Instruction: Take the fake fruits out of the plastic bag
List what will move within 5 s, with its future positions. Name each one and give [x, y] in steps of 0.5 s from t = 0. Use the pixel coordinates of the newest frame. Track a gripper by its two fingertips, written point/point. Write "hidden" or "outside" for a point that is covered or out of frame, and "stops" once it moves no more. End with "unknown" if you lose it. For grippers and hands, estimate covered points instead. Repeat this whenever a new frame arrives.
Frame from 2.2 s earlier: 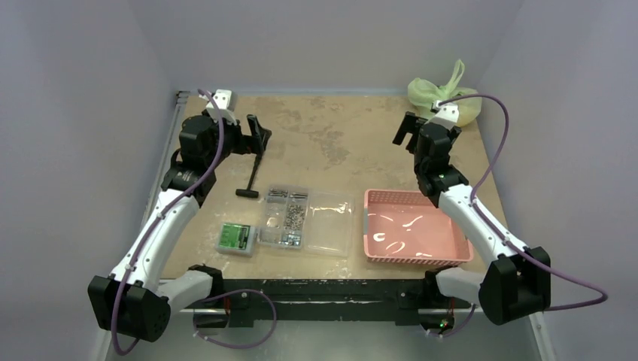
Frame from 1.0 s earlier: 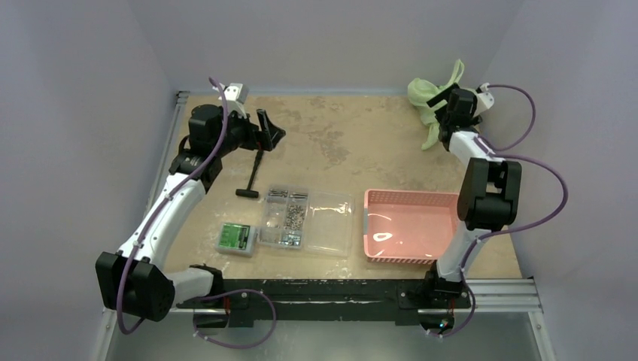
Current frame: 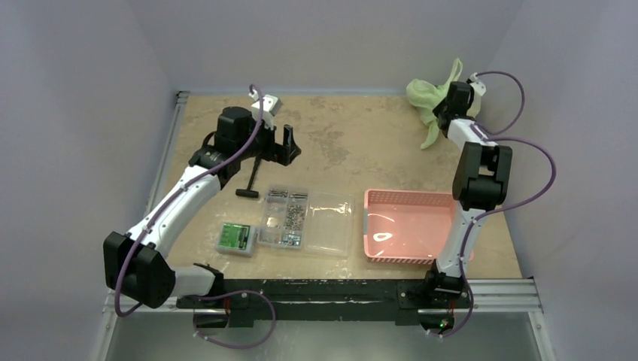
light green plastic bag: [442, 102] [410, 121] [358, 140] [340, 155] [340, 157] [339, 158] [339, 158] [337, 152] [334, 146] [331, 144] [328, 141]
robot's left gripper: [275, 141]/[299, 150] [284, 146]/[307, 157] [287, 143]/[310, 153] [299, 156]/[321, 165] [308, 157]/[326, 160] [320, 168]/[328, 170] [322, 171]/[330, 173] [325, 168]/[325, 168] [322, 154]/[322, 154] stops
robot's right gripper: [441, 108]/[441, 108] [395, 120]/[395, 120] [339, 140]/[339, 140] [329, 153]/[334, 153] [341, 154]/[348, 154] [334, 167]/[341, 167] [336, 169]/[344, 169] [326, 170]/[336, 169] [331, 167]/[340, 165] [326, 155]/[334, 152] [324, 153]/[327, 152]

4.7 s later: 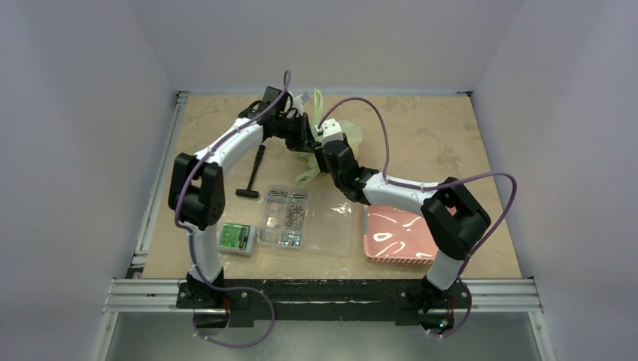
light green plastic bag: [330, 143] [326, 139] [335, 140] [332, 140] [335, 140] [330, 144] [331, 153] [334, 156] [334, 155] [337, 154] [326, 138]
robot's left gripper: [321, 152]/[321, 152] [319, 149]/[319, 149] [308, 141]/[308, 141] [310, 141]/[310, 141] [310, 141]/[310, 141] [310, 140]/[310, 140] [306, 141]/[310, 140] [303, 133]/[324, 148] [332, 152]/[341, 175] [324, 141]/[324, 141] [290, 119]/[290, 119]
robot's right gripper: [321, 154]/[333, 150] [331, 148]/[331, 148] [368, 144]/[368, 144] [350, 142]/[369, 141] [320, 164]/[336, 153] [342, 151]/[342, 151] [359, 142]/[359, 142] [356, 142]/[356, 142] [354, 143]/[354, 143] [361, 140]/[361, 140] [357, 109]/[357, 109]

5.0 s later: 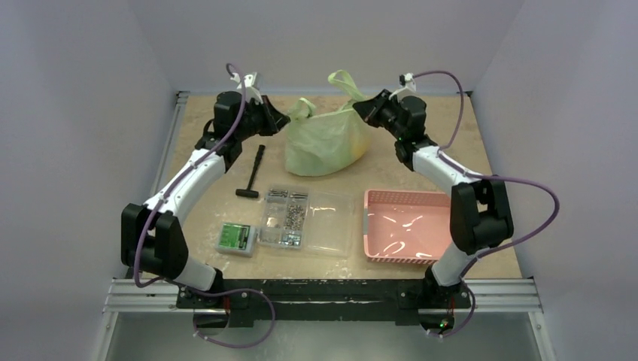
light green plastic bag: [325, 137] [323, 114] [335, 144] [336, 149] [330, 146] [330, 148] [327, 148] [327, 148] [327, 146] [319, 130] [307, 100]
green fake fruit: hidden hidden hidden [338, 161] hidden hidden hidden hidden hidden [312, 147] hidden
robot's left gripper: [289, 119]/[289, 119] [296, 105]/[296, 105] [313, 152]/[313, 152] [313, 146]/[329, 153] [350, 175]/[357, 205] [356, 185]/[356, 193] [342, 186]/[342, 186] [339, 190]/[339, 190] [324, 175]/[324, 175] [281, 113]/[281, 113] [263, 32]/[263, 32]
robot's right gripper: [355, 104]/[355, 104] [357, 85]/[357, 85] [374, 131]/[387, 135] [370, 129]/[394, 131] [375, 137]/[399, 139] [372, 145]/[394, 147] [363, 169]/[385, 175] [355, 184]/[380, 188] [360, 189]/[360, 189] [332, 78]/[332, 78] [333, 34]/[333, 34]

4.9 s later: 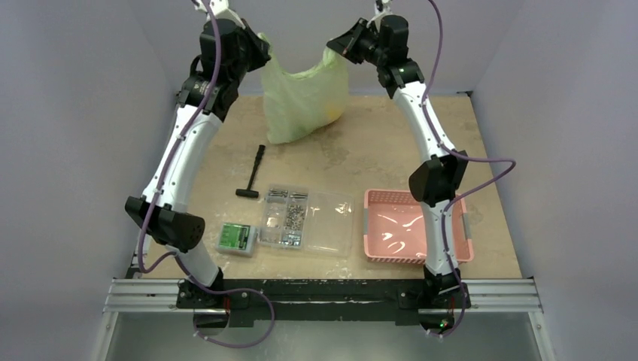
light green plastic bag: [304, 97] [321, 115] [335, 136] [344, 150] [344, 150] [344, 150] [350, 156] [355, 160] [355, 162] [353, 158] [336, 137]
robot's left gripper: [266, 44]/[266, 44] [289, 105]/[289, 105] [312, 189]/[312, 189] [312, 189]/[312, 189] [311, 191]/[311, 191] [310, 191]/[310, 191] [295, 154]/[321, 161] [347, 139]/[370, 159] [340, 144]/[360, 161] [345, 149]/[349, 153] [326, 109]/[326, 109]
robot's right gripper: [328, 42]/[328, 42] [356, 67]/[356, 67] [399, 129]/[404, 130] [376, 127]/[406, 129] [356, 168]/[370, 176] [362, 161]/[364, 164] [364, 167]/[364, 167] [367, 165]/[367, 165] [368, 171]/[368, 171] [368, 172]/[368, 172] [364, 166]/[364, 166]

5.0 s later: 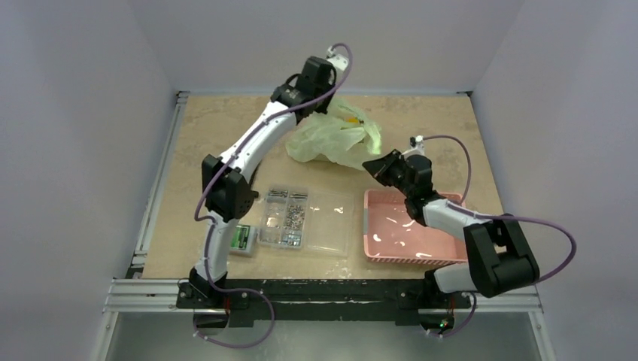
light green plastic bag: [334, 135] [324, 135] [322, 140] [322, 135] [322, 138] [320, 146] [318, 147] [316, 146] [318, 148] stops
red-orange fake mango: hidden [334, 131] [332, 133] [333, 133] [334, 136] [332, 144] [331, 147] stops
yellow fake fruit: [353, 121] [328, 118] [325, 123] [326, 123] [326, 130] [325, 137] hidden [326, 138] hidden hidden hidden
robot's left gripper: [323, 101]/[323, 101] [307, 85]/[308, 85] [312, 120]/[335, 137] [349, 149]/[363, 172] [330, 155]/[330, 155] [306, 163]/[306, 163] [309, 168]/[309, 168] [307, 172]/[307, 172] [286, 167]/[306, 169] [298, 166]/[313, 170] [297, 168]/[297, 168]
robot's right gripper: [363, 164]/[363, 164] [353, 157]/[353, 157] [352, 159]/[352, 159] [353, 156]/[353, 156] [346, 168]/[346, 168] [346, 174]/[358, 177] [327, 177]/[341, 176] [312, 173]/[315, 171] [307, 164]/[307, 164] [303, 167]/[303, 167] [311, 158]/[318, 154]

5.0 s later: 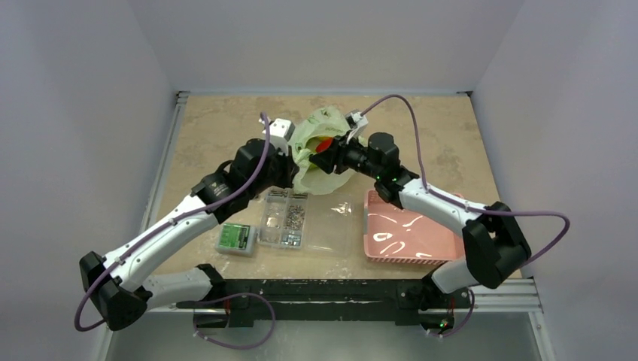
green fake fruit: [314, 154] [317, 159] [311, 157] [313, 157] [308, 155] hidden hidden hidden hidden [324, 153] [364, 173]
robot's left gripper: [298, 167]/[298, 167] [290, 170]/[290, 170] [283, 162]/[283, 162] [288, 163]/[288, 163] [290, 164]/[290, 164] [289, 164]/[289, 164] [291, 164]/[291, 164] [290, 163]/[290, 163] [280, 153]/[280, 153] stops
robot's right gripper: [310, 158]/[316, 155] [313, 172]/[328, 164] [316, 157]/[325, 153] [303, 159]/[319, 154] [296, 158]/[317, 150] [299, 159]/[315, 153] [300, 150]/[317, 145] [306, 146]/[324, 144] [314, 162]/[332, 158] [305, 152]/[322, 147] [343, 158]/[363, 156]

